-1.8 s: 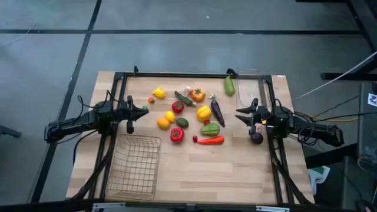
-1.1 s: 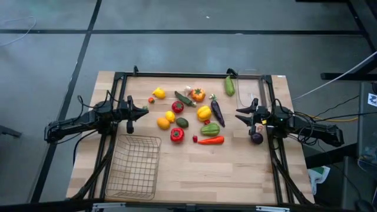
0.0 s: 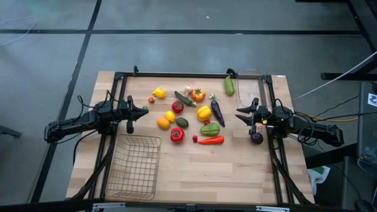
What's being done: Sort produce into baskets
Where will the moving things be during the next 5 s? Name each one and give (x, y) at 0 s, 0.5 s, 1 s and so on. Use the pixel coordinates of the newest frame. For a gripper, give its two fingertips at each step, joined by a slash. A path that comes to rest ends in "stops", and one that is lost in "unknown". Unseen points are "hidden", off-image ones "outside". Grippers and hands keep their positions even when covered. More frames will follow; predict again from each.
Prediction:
robot's right gripper: (236, 114)/(236, 110) (236, 114)/(237, 109) (235, 116)/(237, 108) (239, 119)/(240, 107) (243, 121)/(244, 110) (249, 131)/(253, 121) (252, 136)/(257, 126) (251, 137)/(257, 128) (253, 140)/(258, 129) (254, 141)/(259, 130) (255, 142)/(260, 131)

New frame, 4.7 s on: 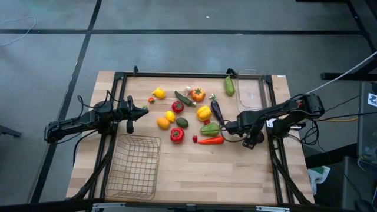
round dark purple fruit: (258, 138) (257, 138) (257, 138) (256, 138) hidden hidden (249, 90) (249, 88) (247, 88) (244, 89) (244, 90)
robot's right gripper: (254, 141)/(259, 130) (257, 143)/(261, 132) (258, 142)/(261, 133) (251, 141)/(254, 132) (242, 126)/(243, 115) (240, 109)/(243, 99) (246, 94)/(251, 85) (246, 89)/(251, 82) (244, 90)/(250, 84) (242, 91)/(249, 83) (249, 90)/(256, 80)

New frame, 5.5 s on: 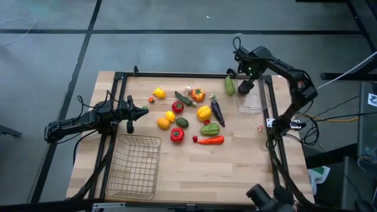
purple eggplant: (217, 112) (217, 112) (217, 112) (217, 112) (217, 112) (218, 110) (219, 107) (219, 98) (236, 86) (254, 86) (254, 87)
robot's right gripper: (251, 86)/(259, 75) (232, 90)/(238, 82) (219, 102)/(224, 91) (215, 113)/(220, 103) (216, 114)/(222, 104) (218, 115)/(223, 108) (218, 110)/(220, 107) (218, 103)/(220, 98) (235, 88)/(238, 84) (252, 88)/(257, 86) (251, 88)/(255, 86)

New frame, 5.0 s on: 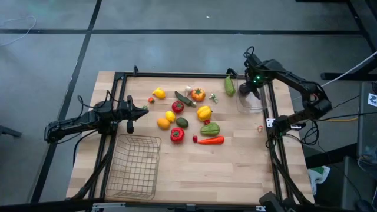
robot's right gripper: (251, 88)/(255, 86) (252, 89)/(256, 87) (251, 89)/(256, 87) (249, 91)/(258, 86) (244, 79)/(254, 74) (230, 78)/(238, 72) (220, 93)/(225, 84) (216, 102)/(220, 93) (215, 102)/(219, 94) (214, 100)/(216, 96) (216, 99)/(217, 98)

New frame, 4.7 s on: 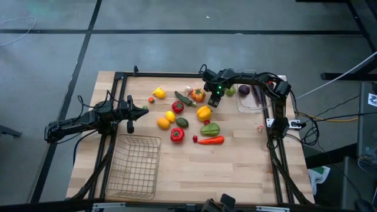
robot's right gripper: (215, 99)/(216, 97) (217, 99)/(218, 97) (226, 89)/(227, 87) (243, 81)/(244, 79) (249, 79)/(251, 78) (249, 81)/(252, 80) (248, 81)/(253, 78) (242, 74)/(247, 71) (225, 79)/(229, 74) (212, 94)/(213, 88) (205, 103)/(205, 96)

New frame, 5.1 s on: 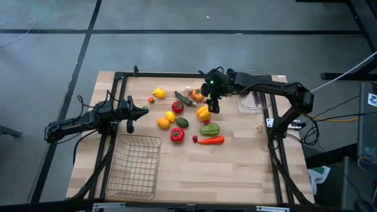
yellow bell pepper: (204, 113) (204, 113) (204, 113) (205, 114) (214, 107) (225, 99) (240, 94) (253, 99) (253, 102) (252, 104) (251, 106)
robot's right gripper: (204, 102)/(204, 96) (206, 113)/(203, 102) (206, 116)/(202, 104) (207, 119)/(204, 108) (211, 116)/(209, 107) (223, 103)/(222, 93) (241, 97)/(243, 88) (252, 103)/(255, 95) (251, 108)/(254, 100) (250, 109)/(253, 99) (248, 105)/(252, 96)

